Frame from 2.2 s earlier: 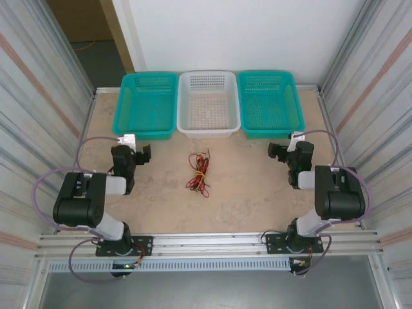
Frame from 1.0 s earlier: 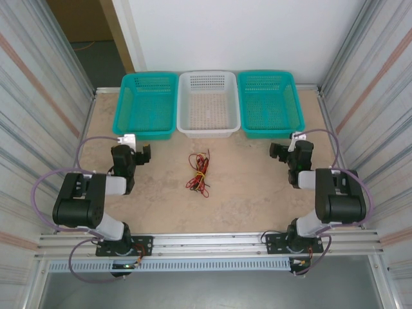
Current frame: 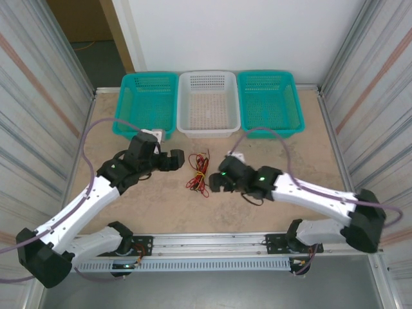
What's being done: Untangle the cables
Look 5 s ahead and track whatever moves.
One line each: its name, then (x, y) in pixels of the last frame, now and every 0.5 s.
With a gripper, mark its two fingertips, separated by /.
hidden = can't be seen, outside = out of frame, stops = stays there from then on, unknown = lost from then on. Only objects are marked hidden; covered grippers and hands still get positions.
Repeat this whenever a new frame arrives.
yellow cable: (200, 172) hidden hidden (196, 162) (195, 162) (192, 165) stops
black cable: (200, 173) (200, 173) (201, 171) (201, 167) (195, 162) (193, 165) (194, 164) (195, 164) stops
red cable: (199, 174) (199, 174) (199, 171) (199, 166) (195, 161) (192, 164) (194, 163) (195, 164) (194, 167) stops
red cable: (199, 176) (199, 176) (200, 174) (200, 169) (196, 164) (194, 167) (195, 167) (195, 168) stops
black cable: (200, 175) (200, 175) (200, 173) (200, 168) (195, 163) (194, 166) (195, 165) (195, 165) (195, 167) stops
yellow cable: (200, 170) hidden hidden (198, 164) (194, 160) (192, 164) stops
robot's left gripper: (160, 155)/(181, 155) (158, 159)/(178, 158) (157, 165)/(176, 161) (161, 163)/(178, 157) (177, 153)/(188, 150) (184, 160)/(191, 158) (189, 159)/(190, 158) stops
robot's right gripper: (214, 181)/(238, 178) (189, 184)/(209, 182) (196, 184)/(203, 183) (207, 174)/(209, 174) (203, 176)/(205, 174) (199, 179)/(201, 177) (198, 179)/(201, 178) (196, 175)/(211, 166) (204, 153)/(215, 149) (202, 154)/(207, 153) (204, 153)/(205, 153)

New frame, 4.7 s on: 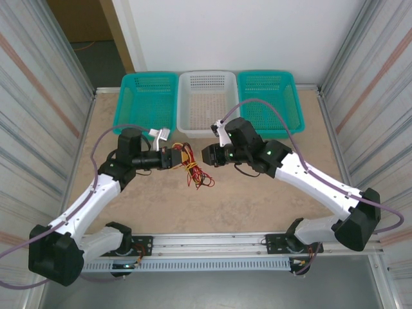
yellow cable: (189, 164) (191, 166) (189, 156) (188, 145) (188, 137) (194, 139) (199, 142) (191, 137) (225, 122) (270, 151) (269, 157)
black cable: (195, 167) (196, 168) (192, 154) (189, 140) (187, 130) (194, 134) (200, 138) (178, 127) (146, 131) (174, 155) (190, 168)
red cable: (195, 169) (196, 170) (193, 156) (190, 142) (189, 132) (196, 136) (203, 141) (181, 128) (149, 135) (176, 159) (191, 171)
red cable: (196, 170) (196, 171) (194, 157) (191, 143) (190, 133) (197, 138) (203, 144) (181, 130) (150, 136) (177, 161) (192, 174)
black cable: (196, 168) (196, 169) (193, 155) (189, 141) (187, 130) (193, 134) (200, 138) (178, 127) (147, 133) (174, 157) (189, 169)
yellow cable: (192, 165) (193, 167) (189, 154) (186, 140) (184, 130) (190, 135) (196, 139) (174, 128) (147, 135) (174, 158) (190, 168)
robot's left gripper: (187, 158)/(188, 158) (189, 159)/(189, 159) (189, 136)/(189, 137) (180, 114)/(180, 114) (176, 125)/(178, 125) (191, 140)/(192, 140) (194, 140)/(195, 141) (166, 120)/(167, 119) (137, 131)/(138, 131) (155, 150)/(156, 149) (186, 161)/(204, 161)
robot's right gripper: (202, 154)/(207, 153) (204, 152)/(204, 152) (206, 140)/(206, 140) (203, 155)/(203, 155) (211, 154)/(211, 154) (233, 110)/(233, 111) (230, 129)/(230, 129) (227, 151)/(227, 151) (293, 137)/(293, 137) (309, 126)/(310, 126) (307, 125)/(307, 125)

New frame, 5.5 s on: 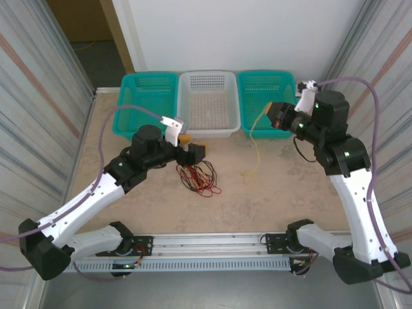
yellow cable: (255, 155) (237, 136) (228, 128) (228, 127) (223, 127) (195, 125) (156, 99) (151, 95) (153, 97) stops
robot's left gripper: (193, 138)/(207, 147) (221, 154)/(230, 166) (226, 156)/(231, 162) (229, 157)/(229, 157) (217, 158)/(217, 158) (195, 137)/(195, 137) (149, 100)/(149, 100) (147, 100)/(157, 97) (156, 112)/(167, 110) (165, 172)/(174, 171) (178, 175)/(186, 173)
robot's right gripper: (269, 106)/(269, 107) (245, 89)/(246, 89) (242, 86)/(242, 86) (242, 85)/(242, 85) (271, 87)/(271, 88) (261, 97)/(275, 109) (221, 164)/(243, 166) (206, 170)/(232, 167) (214, 169)/(235, 168) (195, 180)/(208, 175) (208, 164)/(209, 164)

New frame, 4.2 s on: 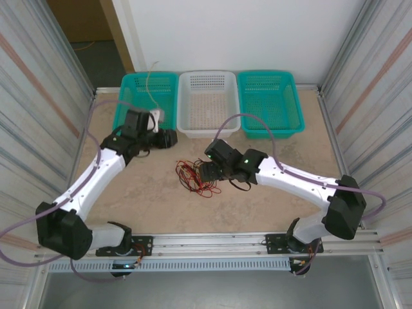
robot's left gripper: (167, 138)/(176, 137) (169, 175)/(178, 173) (178, 174)/(186, 172) (170, 176)/(180, 172) (173, 174)/(182, 170) (174, 176)/(182, 172) (177, 176)/(183, 172) (179, 174)/(184, 171) (179, 174)/(183, 171) stops
robot's right gripper: (204, 172)/(223, 168) (201, 177)/(205, 176) (208, 156)/(212, 155) (203, 172)/(213, 170) (195, 163)/(206, 160) (205, 169)/(208, 168) (208, 162)/(208, 162) (206, 161)/(217, 158) (198, 172)/(205, 170) (192, 172)/(196, 171) (193, 175)/(194, 175)

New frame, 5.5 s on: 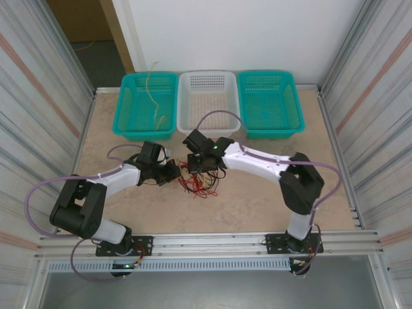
black cable: (203, 177) (202, 167) (209, 165) (216, 163) (243, 141) (275, 114) (267, 114) (261, 115) stops
red cable: (197, 183) (196, 183) (194, 184) (193, 185) (192, 186) (192, 187) (192, 187) (192, 187) (192, 188) stops
robot's left gripper: (181, 175)/(182, 175) (180, 174)/(180, 174) (176, 175)/(181, 172) (176, 151)/(188, 149) (191, 148)/(201, 148) (179, 165)/(190, 164) (181, 164)/(192, 163) (185, 164)/(195, 163) (178, 175)/(187, 172) (172, 184)/(182, 181) (173, 185)/(182, 181)
robot's right gripper: (195, 167)/(195, 166) (204, 141)/(205, 141) (225, 120)/(225, 120) (220, 122)/(221, 122) (234, 95)/(234, 95) (271, 58)/(271, 58) (262, 82)/(272, 87) (226, 152)/(240, 153) (218, 178)/(226, 179) (196, 187)/(209, 185) (205, 190)/(207, 189)

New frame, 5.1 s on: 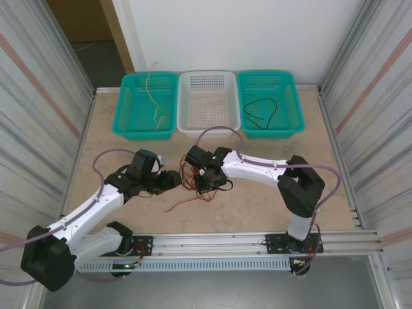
red cable: (194, 177) (196, 168) (201, 154) (207, 144) (204, 149) (199, 157) (222, 136) (241, 118) (229, 112) (218, 107) (210, 104)
red cable: (192, 192) (190, 185) (196, 176) (202, 162) (198, 170) (191, 183) (193, 190) (194, 196) stops
black cable: (196, 178) (193, 174) (196, 161) (201, 152) (201, 160) (200, 172) (199, 176) (199, 178) (198, 178) stops
yellow cable: (198, 175) (196, 168) (202, 159) (209, 149) (206, 159) (198, 174) (199, 172) (200, 171) stops
robot's left gripper: (173, 186)/(182, 182) (182, 178)/(191, 174) (189, 168)/(198, 164) (188, 171)/(197, 167) (190, 161)/(203, 160) (196, 154)/(208, 152) (196, 159)/(205, 155) (190, 170)/(199, 165) (187, 164)/(198, 160) (202, 132)/(215, 143) (214, 122)/(227, 139)
robot's right gripper: (206, 188)/(206, 188) (204, 165)/(205, 165) (204, 153)/(204, 153) (219, 137)/(219, 137) (210, 143)/(211, 143) (200, 151)/(200, 151) (214, 134)/(214, 134) (261, 103)/(262, 103) (258, 101)/(259, 101) (242, 104)/(243, 104) (231, 106)/(231, 106)

